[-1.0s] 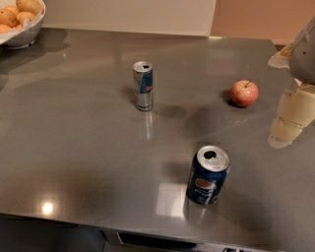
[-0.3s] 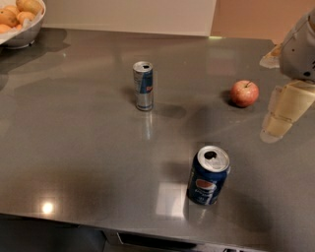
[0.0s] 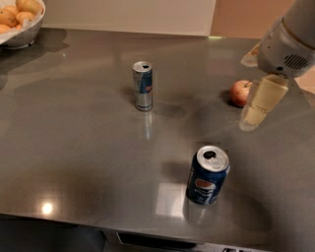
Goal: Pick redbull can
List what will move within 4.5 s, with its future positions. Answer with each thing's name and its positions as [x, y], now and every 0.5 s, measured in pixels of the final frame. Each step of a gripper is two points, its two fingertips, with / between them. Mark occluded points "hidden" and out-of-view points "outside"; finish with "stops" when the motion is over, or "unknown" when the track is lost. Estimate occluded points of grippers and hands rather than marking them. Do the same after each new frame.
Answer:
Red Bull can: [143, 87] [143, 87] [143, 87] [143, 87] [143, 87] [143, 87] [143, 87] [143, 86] [142, 84] [145, 76]
robot gripper: [247, 127]/[243, 62] [218, 117]/[218, 58] [196, 110]/[199, 57] [176, 106]/[183, 57] [157, 101]/[167, 57] [152, 96]/[159, 62] [146, 91]/[152, 67] [142, 87]/[147, 70] [141, 84]/[145, 70] [145, 75]/[149, 62]

